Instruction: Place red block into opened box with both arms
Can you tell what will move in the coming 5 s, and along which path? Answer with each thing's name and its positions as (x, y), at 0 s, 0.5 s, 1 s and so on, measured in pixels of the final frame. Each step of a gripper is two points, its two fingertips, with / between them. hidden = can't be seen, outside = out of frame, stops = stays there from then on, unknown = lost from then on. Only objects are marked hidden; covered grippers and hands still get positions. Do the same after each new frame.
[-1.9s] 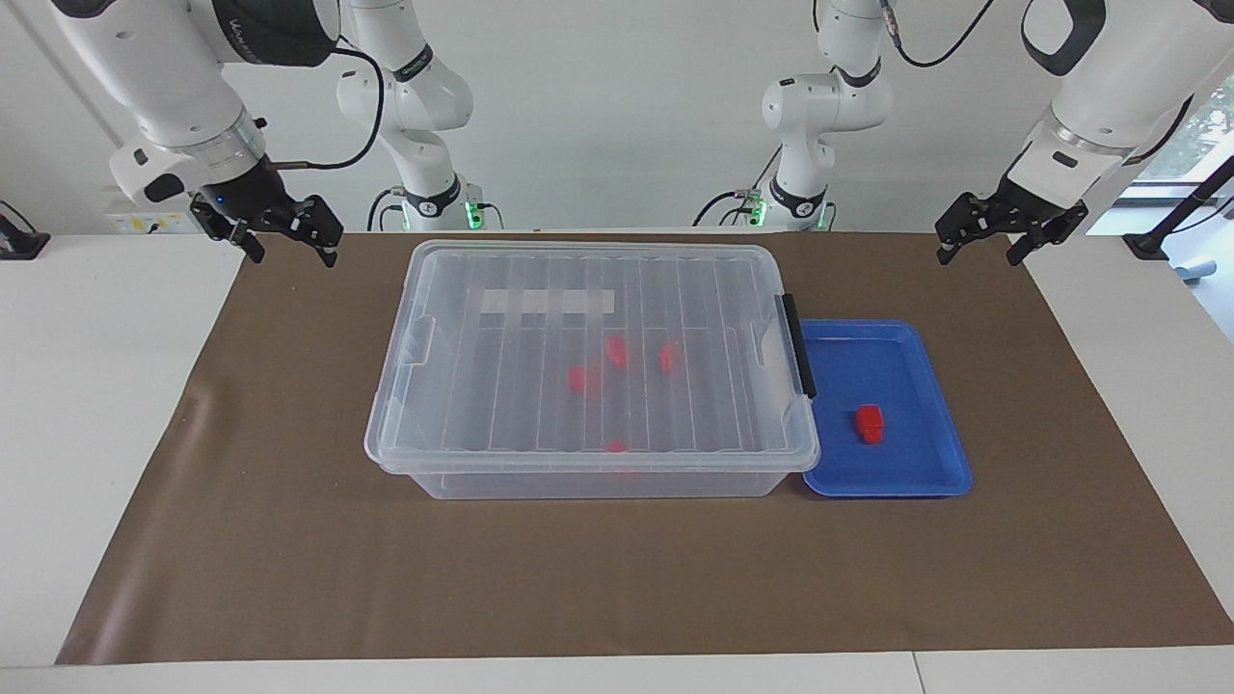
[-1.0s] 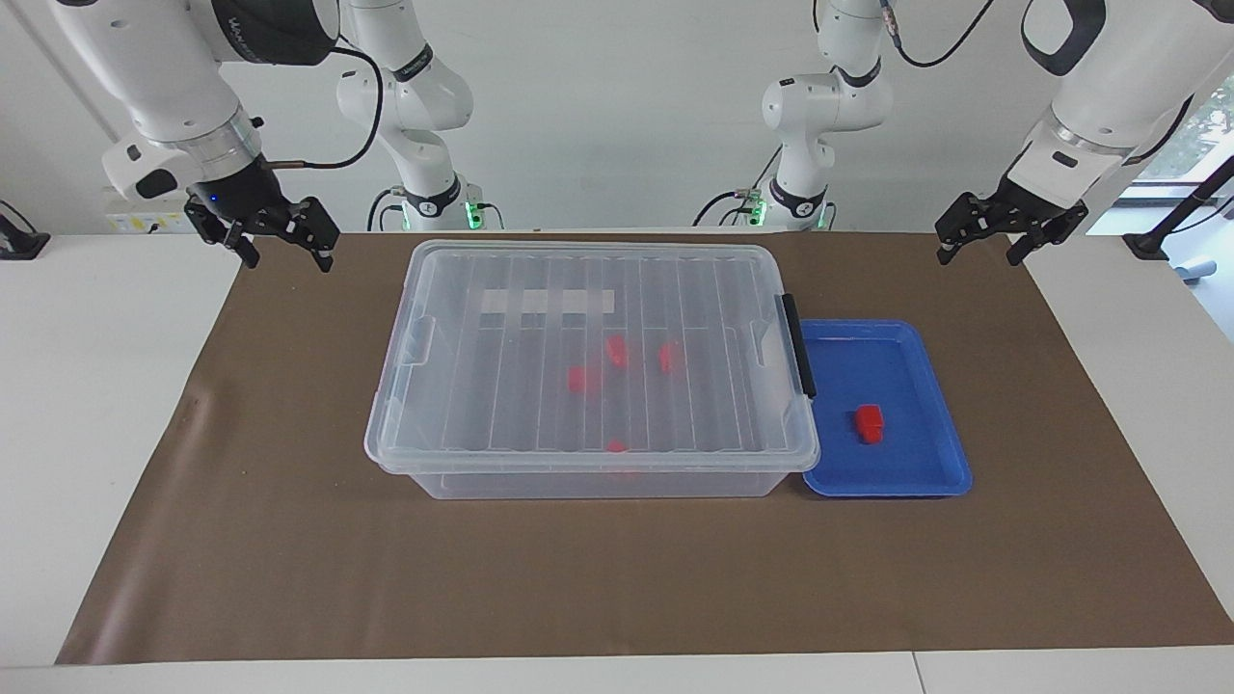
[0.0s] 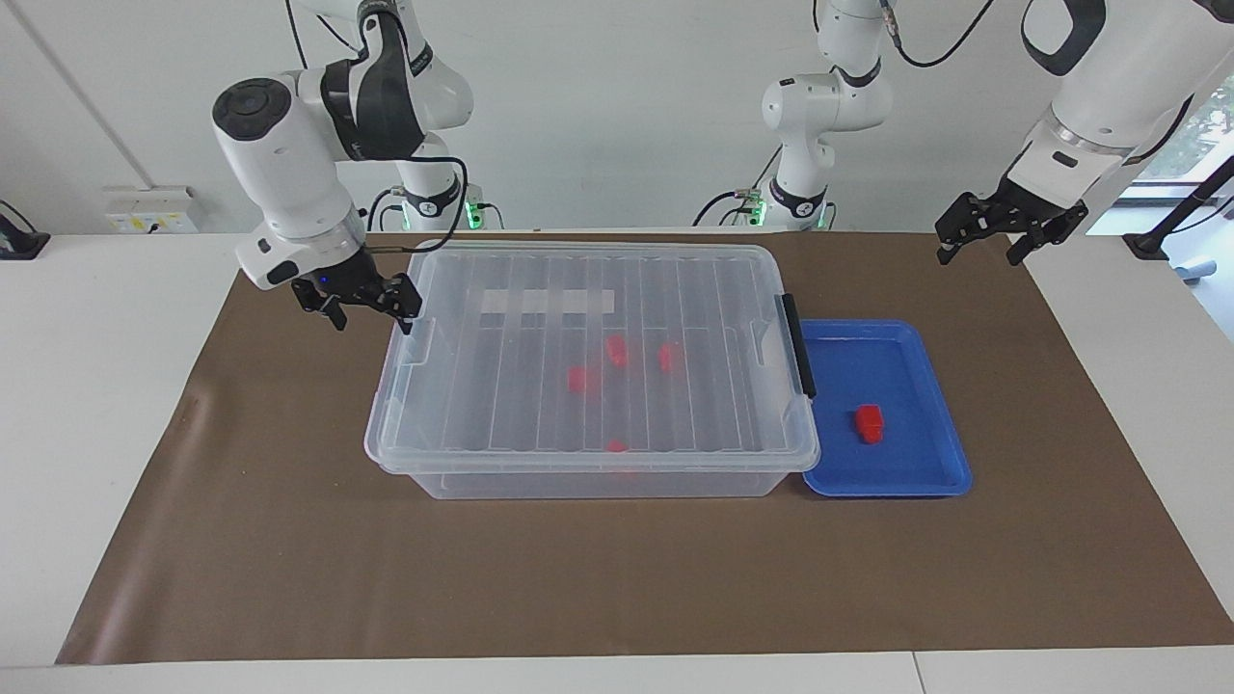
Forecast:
clear plastic lid: (594, 351) (594, 351) (590, 351) (574, 350) (543, 349) (518, 349) (495, 348) (475, 347) (463, 347) (445, 347) (434, 347)
red block: (870, 422) (870, 422) (870, 422) (870, 422) (870, 422) (870, 422) (870, 422) (868, 426) (891, 391) (906, 331) (800, 314)
robot's left gripper: (950, 257)/(1015, 257) (950, 257)/(1015, 257) (946, 266)/(1011, 267) (925, 319)/(986, 318) (903, 379)/(961, 378) (871, 413)/(925, 413) (849, 423)/(899, 421) (858, 426)/(876, 426) (878, 392)/(898, 392) (895, 328)/(917, 328) (787, 310)/(809, 311)
robot's right gripper: (344, 325)/(405, 329) (369, 342)/(428, 346) (362, 341)/(421, 342) (336, 343)/(395, 342) (290, 347)/(350, 343) (273, 347)/(334, 342) (241, 343)/(304, 339) (226, 341)/(289, 336) (215, 340)/(278, 334) (197, 337)/(261, 329) (184, 334)/(248, 326)

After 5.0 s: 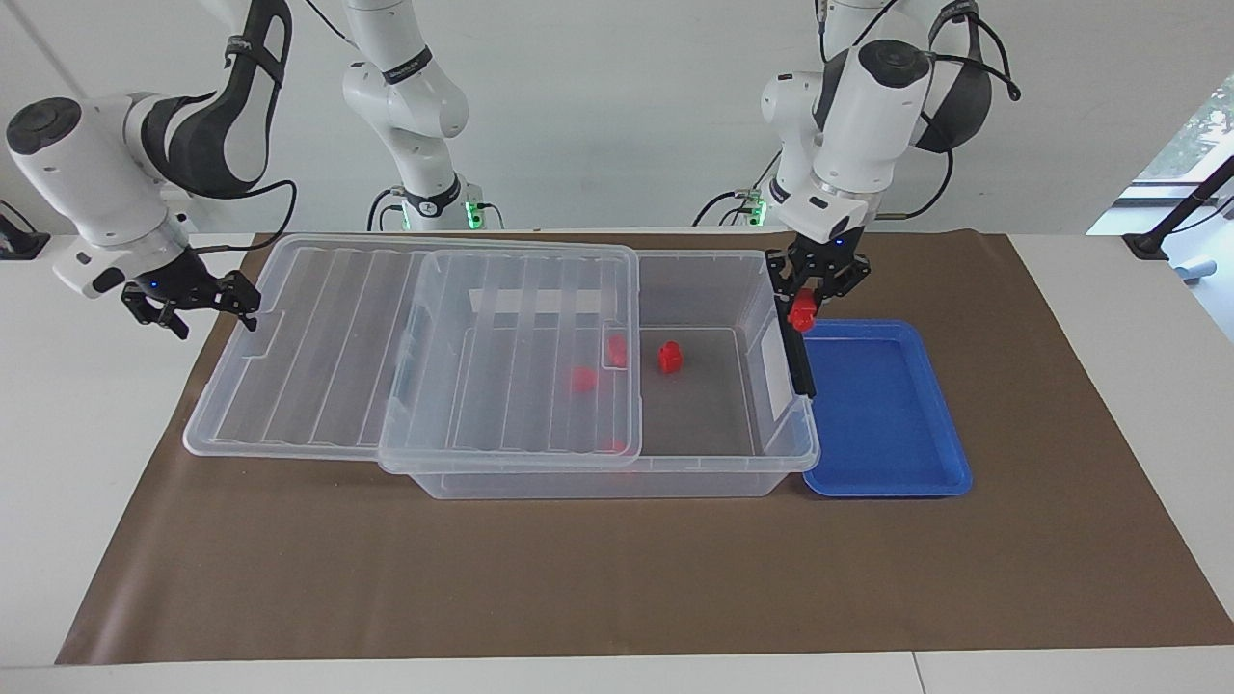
red block: (802, 312) (749, 355) (714, 386) (701, 402) (704, 411) (706, 417) (714, 426) stops
robot's left gripper: (791, 311)/(813, 312) (724, 353)/(745, 353) (701, 388)/(721, 389) (690, 405)/(709, 406) (695, 412)/(714, 412) (694, 419)/(712, 418) (689, 414)/(742, 407) (701, 373)/(756, 365) (725, 327)/(782, 317) (802, 319)/(862, 315) (871, 325)/(933, 322)
robot's right gripper: (185, 334)/(249, 327) (178, 332)/(243, 325) (193, 308)/(261, 301) (218, 262)/(291, 259) (263, 264)/(334, 263) (262, 264)/(333, 263) (261, 264)/(331, 263) (260, 266)/(322, 264) (216, 282)/(222, 281) (184, 301)/(184, 301) (198, 331)/(198, 331)

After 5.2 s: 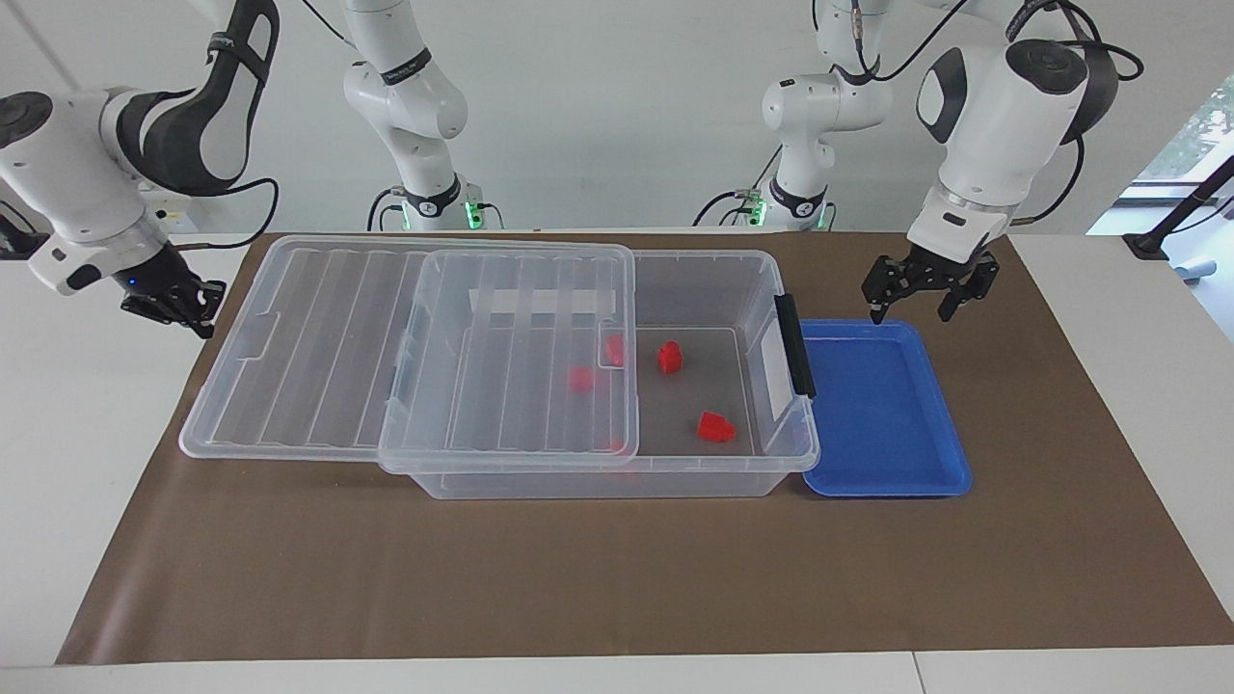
clear plastic lid: (430, 347) (434, 347) (460, 349) (498, 350) (534, 351) (561, 351) (578, 351) (588, 351) stops
robot's left gripper: (882, 319)/(945, 316) (902, 300)/(968, 299) (900, 296)/(966, 295) (930, 291)/(995, 289) (942, 271)/(1008, 270) (941, 250)/(1007, 251) stops
robot's right gripper: (205, 333)/(205, 333) (230, 338)/(231, 338) (256, 344)/(256, 344) (294, 349)/(294, 349) (331, 351)/(332, 351) (353, 350)/(354, 350) (370, 349)/(370, 349) (381, 348)/(381, 348) (377, 343)/(377, 343) (336, 282)/(337, 282) (291, 260)/(323, 262)

